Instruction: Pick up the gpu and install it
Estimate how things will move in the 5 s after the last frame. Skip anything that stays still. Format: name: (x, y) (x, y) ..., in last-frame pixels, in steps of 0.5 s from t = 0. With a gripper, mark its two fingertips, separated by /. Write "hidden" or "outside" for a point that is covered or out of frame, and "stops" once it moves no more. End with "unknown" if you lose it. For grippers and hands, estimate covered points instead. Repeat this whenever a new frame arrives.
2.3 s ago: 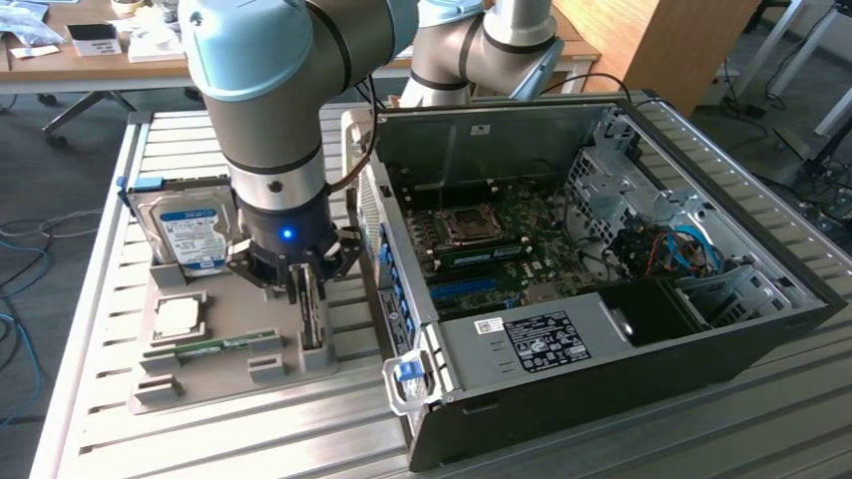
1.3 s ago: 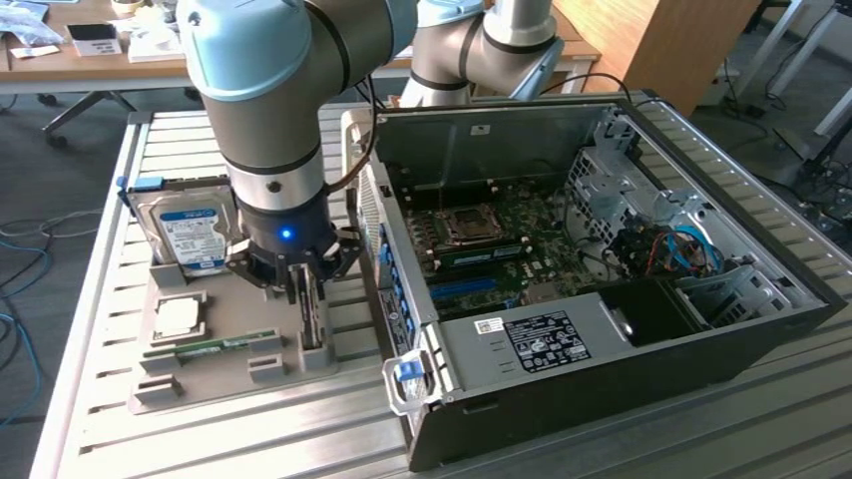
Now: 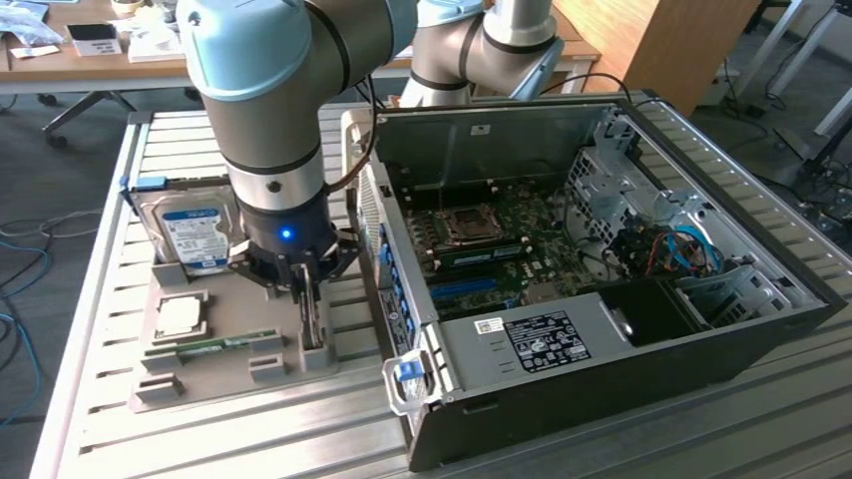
graphics card: (307, 297) (307, 297) (307, 297) (307, 297) (307, 293) (305, 287) (304, 279) stops
gripper: (316, 298)/(301, 300) (316, 298)/(301, 300) (316, 298)/(301, 300) (316, 298)/(301, 300) (315, 295)/(300, 297) (314, 288)/(299, 290) (313, 280)/(298, 282) (313, 277)/(297, 280) stops

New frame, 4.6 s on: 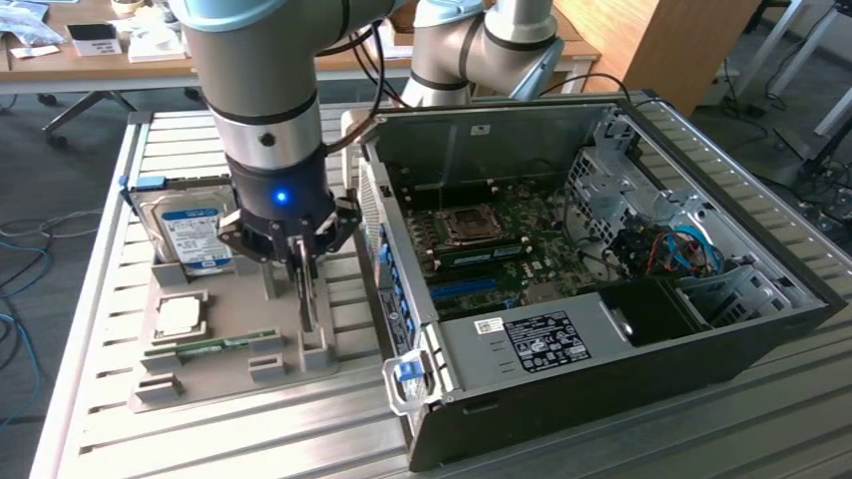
graphics card: (304, 277) (303, 272) (302, 266) (300, 258) (299, 251) (298, 245) (297, 238) (296, 230) (295, 222) (294, 215) (293, 210)
gripper: (313, 276)/(297, 278) (312, 271)/(296, 273) (311, 265)/(295, 267) (310, 257)/(293, 259) (309, 250)/(292, 252) (308, 243)/(291, 245) (307, 236)/(290, 238) (306, 229)/(288, 231) (305, 221)/(287, 223) (304, 214)/(286, 216) (303, 208)/(285, 210)

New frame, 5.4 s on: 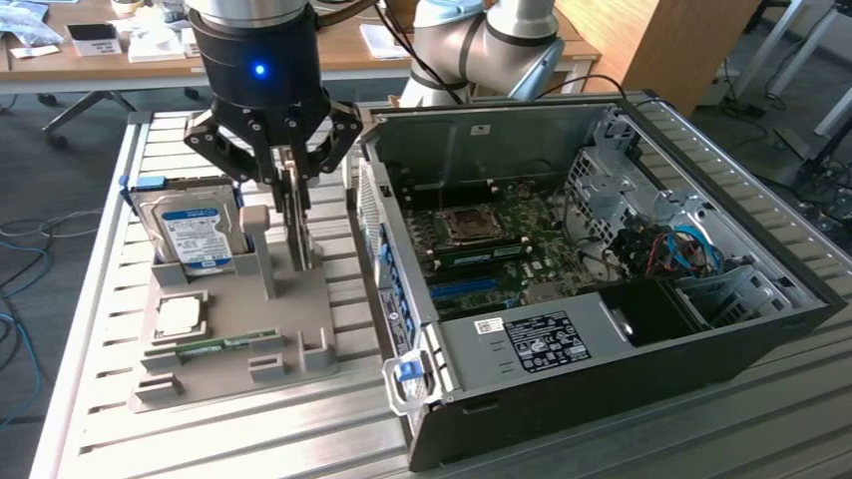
graphics card: (293, 209) (293, 209) (292, 207) (292, 204) (291, 198) (290, 192) (289, 186) (289, 181) (288, 175) (287, 170) (286, 167)
gripper: (303, 207)/(285, 209) (303, 207)/(285, 209) (303, 206)/(284, 208) (303, 202)/(284, 204) (302, 197)/(283, 199) (301, 192)/(282, 194) (301, 186)/(281, 188) (300, 181)/(280, 183) (299, 176)/(279, 178) (299, 172)/(279, 174) (298, 169)/(278, 171)

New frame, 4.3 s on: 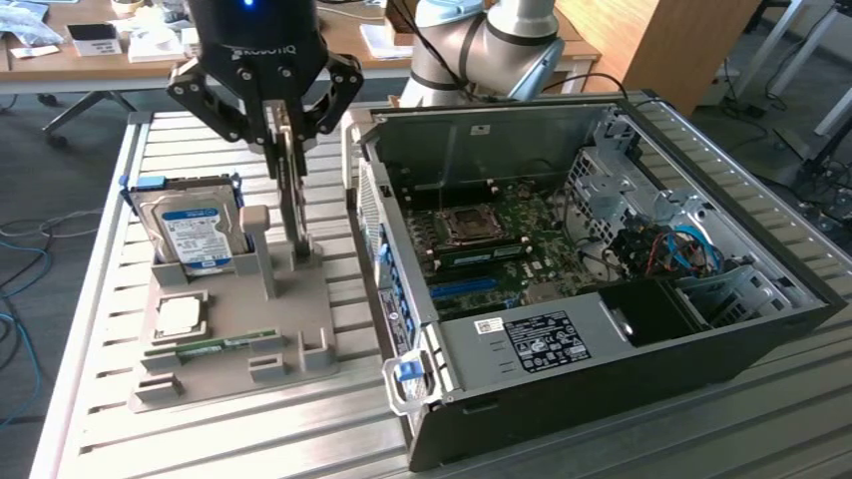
graphics card: (288, 172) (287, 168) (286, 165) (285, 160) (285, 156) (285, 154) (286, 152) (291, 152) (308, 151) (319, 150) (329, 149)
gripper: (299, 173)/(279, 175) (298, 170)/(278, 172) (298, 169)/(278, 171) (298, 166)/(277, 168) (297, 160)/(276, 162) (297, 157)/(276, 159) (297, 157)/(276, 159) (300, 157)/(279, 159) (311, 156)/(290, 158) (327, 154)/(307, 156) (336, 153)/(316, 154)

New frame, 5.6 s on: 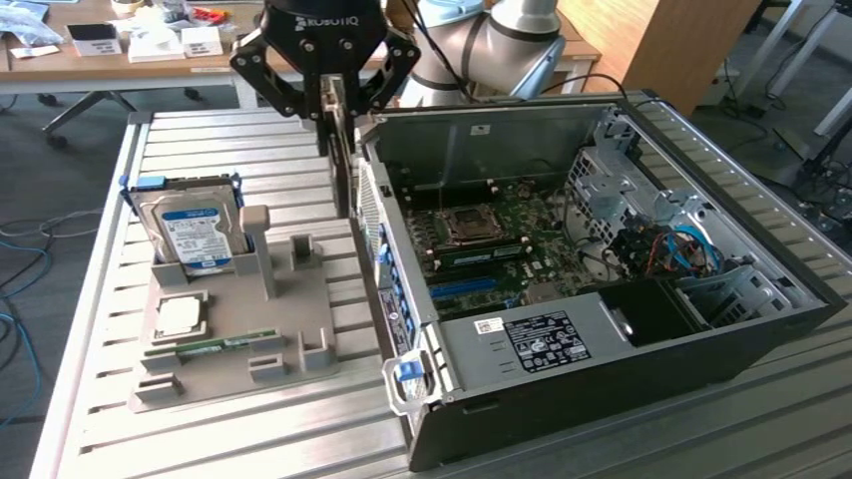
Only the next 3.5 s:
graphics card: (341, 148) (351, 147) (360, 146) (369, 145) (379, 144) (389, 143) (399, 142) (409, 141)
gripper: (346, 151)/(326, 153) (355, 150)/(335, 151) (363, 149)/(344, 150) (372, 147)/(353, 149) (381, 146)/(362, 148) (390, 145)/(371, 146) (399, 143)/(381, 145) (408, 142)/(390, 144)

